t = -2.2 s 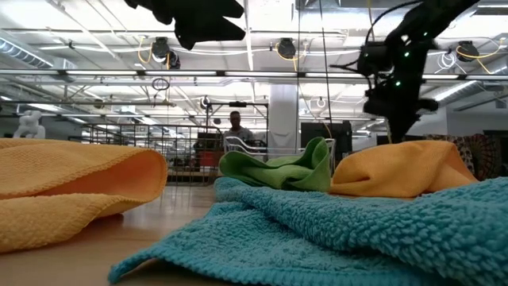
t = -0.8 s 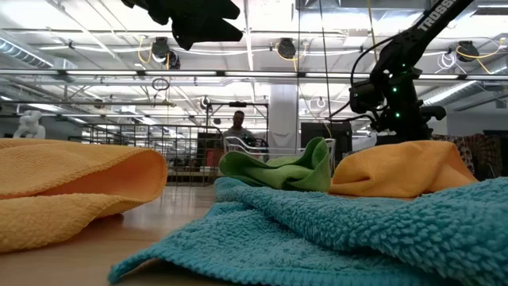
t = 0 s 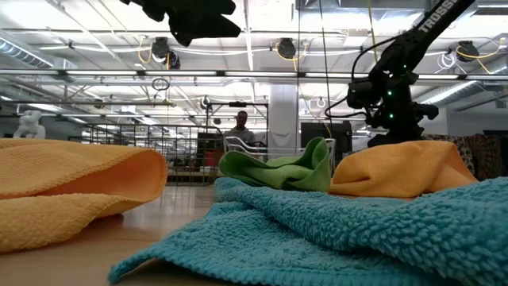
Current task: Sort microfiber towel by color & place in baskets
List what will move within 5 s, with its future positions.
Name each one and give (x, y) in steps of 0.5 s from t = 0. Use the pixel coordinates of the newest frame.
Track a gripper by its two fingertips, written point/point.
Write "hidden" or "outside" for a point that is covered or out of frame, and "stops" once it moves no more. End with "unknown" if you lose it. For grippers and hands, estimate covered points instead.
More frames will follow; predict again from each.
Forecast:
teal microfiber towel: (349, 234) (349, 234) (349, 234) (349, 234) (349, 234) (349, 234) (351, 230) (359, 222) (379, 121) (383, 78) (393, 75)
robot's left gripper: (240, 32)/(234, 11) (240, 32)/(234, 11) (240, 32)/(234, 11) (240, 42)/(235, 21) (236, 81)/(231, 60) (230, 77)/(225, 52) (230, 77)/(226, 54) (230, 77)/(227, 54) (232, 74)/(229, 52) (259, 47)/(260, 30) (260, 80)/(265, 72)
robot's right gripper: (409, 156)/(409, 156) (402, 157)/(402, 157) (401, 140)/(401, 140) (381, 94)/(381, 94) (377, 71)/(376, 72) (359, 119)/(353, 145) (326, 218)/(329, 211) (334, 213)/(334, 213) (354, 46)/(354, 46) (379, 22)/(379, 22) (396, 46)/(396, 46)

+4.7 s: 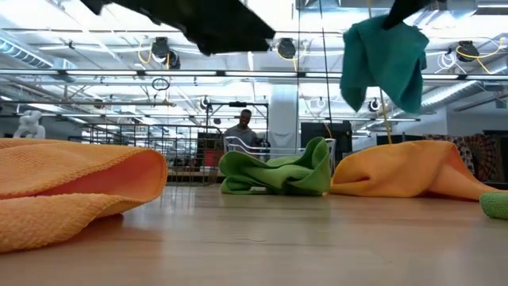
teal microfiber towel: (384, 61) (390, 81) (386, 104) (384, 130) (382, 148) (380, 160) stops
robot's left gripper: (269, 48)/(274, 37) (261, 78)/(266, 70) (261, 77)/(267, 68) (261, 77)/(267, 68) (261, 77)/(266, 68) (258, 82)/(263, 73) (256, 85)/(261, 77) (257, 85)/(261, 75) (258, 82)/(263, 73) (262, 76)/(267, 65) (261, 76)/(267, 65)
robot's right gripper: (387, 30)/(387, 30) (392, 54)/(392, 54) (384, 78)/(384, 78) (380, 108)/(380, 108) (382, 138)/(382, 138) (384, 162)/(385, 162) (387, 129)/(392, 128) (406, 123)/(406, 123) (421, 154)/(412, 146) (414, 152)/(413, 151) (414, 149)/(413, 148)

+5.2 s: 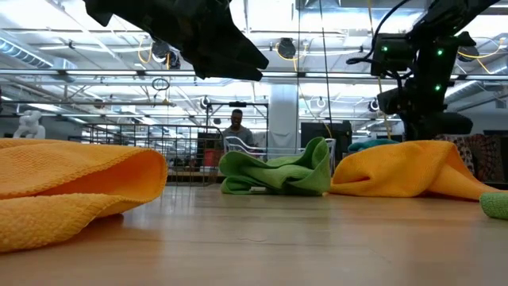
robot's right gripper: (415, 153)/(410, 149) (415, 155)/(412, 153) (414, 155)/(414, 155) (418, 162)/(409, 155) (414, 166)/(414, 166) (398, 141)/(398, 141) (396, 145)/(396, 145) (403, 176)/(403, 176) (402, 178)/(402, 177) (387, 148)/(392, 146) (373, 167)/(373, 167)

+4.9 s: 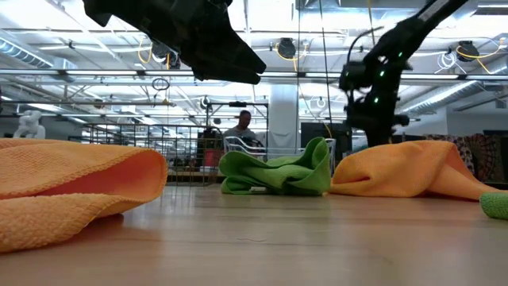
robot's left gripper: (259, 80)/(264, 70) (259, 78)/(262, 67) (259, 78)/(262, 67) (259, 78)/(262, 67) (259, 78)/(263, 66) (259, 77)/(263, 67) (244, 97)/(250, 86) (180, 125)/(180, 117) (118, 136)/(91, 119) (85, 160)/(51, 149) (99, 159)/(76, 151)
robot's right gripper: (372, 157)/(372, 157) (364, 182)/(364, 182) (385, 150)/(385, 150) (399, 173)/(399, 173) (402, 180)/(402, 180) (384, 144)/(384, 144) (350, 87)/(350, 87) (342, 104)/(342, 104) (325, 131)/(325, 131) (320, 126)/(320, 126) (318, 124)/(318, 124)

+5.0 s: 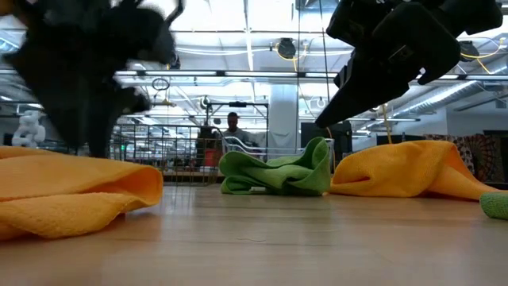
orange microfiber towel: (63, 193) (63, 193) (68, 191) (89, 172) (218, 86) (277, 40) (279, 52) (281, 63) (281, 98) (277, 135) (278, 145)
robot's left gripper: (99, 159)/(76, 151) (150, 168)/(111, 151) (121, 202)/(92, 197) (142, 141)/(141, 140) (225, 28)/(225, 28) outside (274, 12)/(274, 12) (275, 24)/(275, 24) (279, 60)/(279, 60) (276, 101)/(277, 101) (276, 116)/(277, 116)
robot's right gripper: (318, 124)/(318, 124) (315, 120)/(315, 120) (325, 132)/(325, 132) (324, 132)/(324, 132) (340, 147)/(340, 147) (362, 156)/(362, 156) (341, 121)/(341, 121) (328, 110)/(328, 110) (332, 111)/(332, 111) (341, 119)/(341, 119) (341, 119)/(341, 119)

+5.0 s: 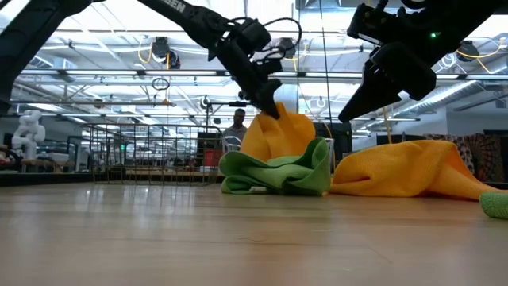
orange microfiber towel: (278, 145) (275, 156) (273, 162) stops
robot's left gripper: (276, 116)/(277, 116) (276, 142)/(276, 142) (277, 160)/(278, 160) (269, 136)/(274, 136) (276, 151)/(277, 151) (275, 168)/(275, 168) (271, 141)/(272, 141) (284, 90)/(284, 90) (288, 115)/(288, 115) (293, 124)/(294, 123) (287, 123)/(288, 123)
robot's right gripper: (341, 119)/(341, 119) (341, 120)/(341, 120) (343, 122)/(343, 122) (349, 126)/(349, 126) (350, 127)/(350, 127) (358, 133)/(358, 133) (372, 142)/(372, 142) (384, 138)/(380, 135) (403, 160)/(389, 154) (398, 164)/(391, 160) (395, 196)/(393, 194)

